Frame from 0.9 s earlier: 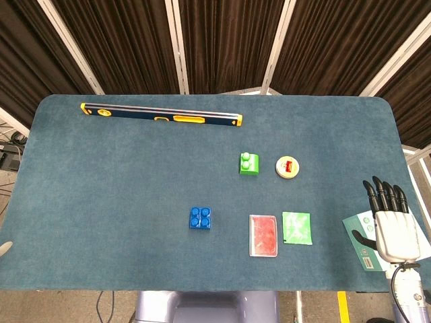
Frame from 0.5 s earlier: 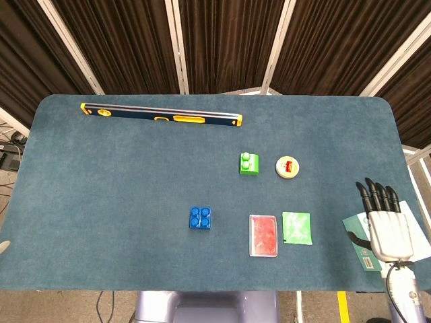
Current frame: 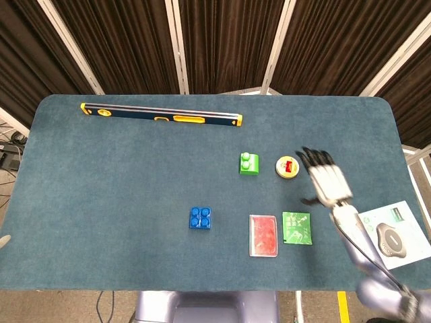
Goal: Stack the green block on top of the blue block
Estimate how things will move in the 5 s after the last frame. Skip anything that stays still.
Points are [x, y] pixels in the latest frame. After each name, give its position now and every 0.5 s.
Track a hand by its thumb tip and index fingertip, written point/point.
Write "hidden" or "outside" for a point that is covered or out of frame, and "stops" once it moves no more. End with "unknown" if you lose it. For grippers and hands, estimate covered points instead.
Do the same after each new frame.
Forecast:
green toy block: [249, 164] [249, 164] [249, 164] [249, 164] [220, 180] [203, 236] [203, 228] [201, 222] [199, 219] [200, 216] [200, 215]
right robot hand: [302, 201]/[296, 152] [257, 176]/[248, 135] [251, 174]/[243, 140] [251, 175]/[247, 149] [229, 191]/[215, 167] [204, 236]/[187, 228] [202, 230]/[185, 228] [199, 227]/[182, 227] [197, 224]/[180, 224] [198, 222]/[182, 221] [199, 221]/[178, 220]

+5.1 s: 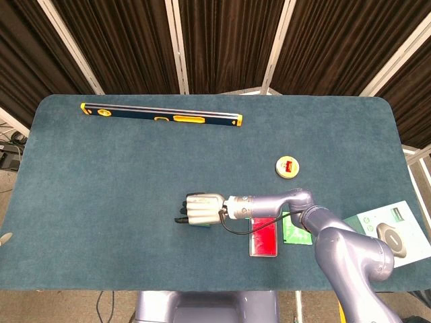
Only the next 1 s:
right robot hand: [199, 221]/[175, 220] [194, 217]/[168, 213] [259, 186]/[232, 164]

